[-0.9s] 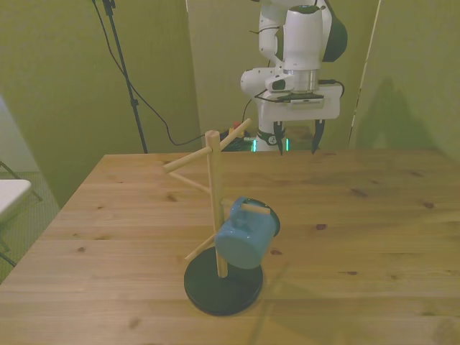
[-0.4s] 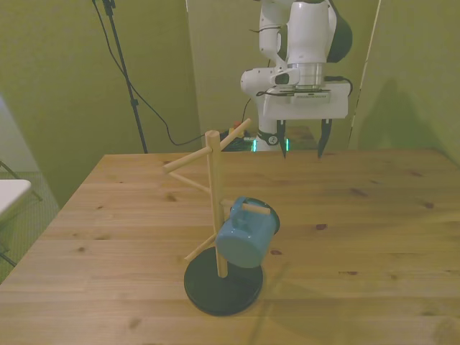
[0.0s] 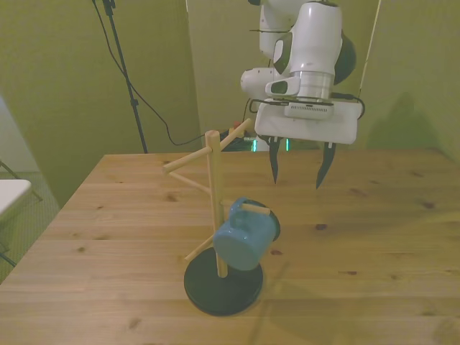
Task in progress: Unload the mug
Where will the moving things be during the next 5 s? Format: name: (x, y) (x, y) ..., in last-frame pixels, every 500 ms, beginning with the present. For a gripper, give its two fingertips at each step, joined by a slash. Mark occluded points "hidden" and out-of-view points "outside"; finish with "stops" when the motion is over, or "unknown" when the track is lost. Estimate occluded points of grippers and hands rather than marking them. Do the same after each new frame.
blue mug: (247, 234) (247, 233) (247, 234) (248, 232) (248, 231) (247, 233) (250, 229) (256, 224) (262, 219) (293, 209) (340, 195)
gripper: (278, 180)/(317, 185) (286, 202)/(331, 210) (274, 211)/(320, 227) (252, 233)/(298, 255) (242, 234)/(287, 258) (255, 239)/(279, 251) (266, 242)/(273, 246) (274, 241)/(274, 241) (285, 229)/(285, 229) (303, 233)/(304, 233) (364, 250)/(364, 250)

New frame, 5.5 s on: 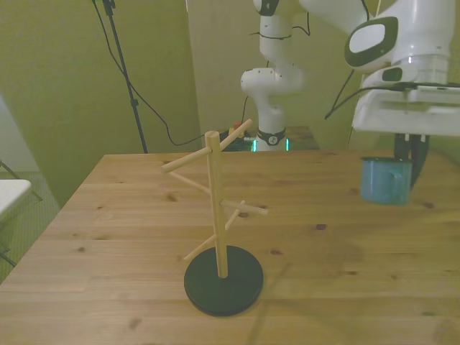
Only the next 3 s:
blue mug: (386, 180) (274, 119) (229, 160) (232, 179) (235, 190) (233, 191) (231, 191)
gripper: (406, 182)/(406, 182) (285, 123)/(285, 123) (246, 160)/(246, 160) (248, 187)/(248, 187) (251, 196)/(251, 196) (250, 194)/(251, 194) (233, 157)/(251, 160)

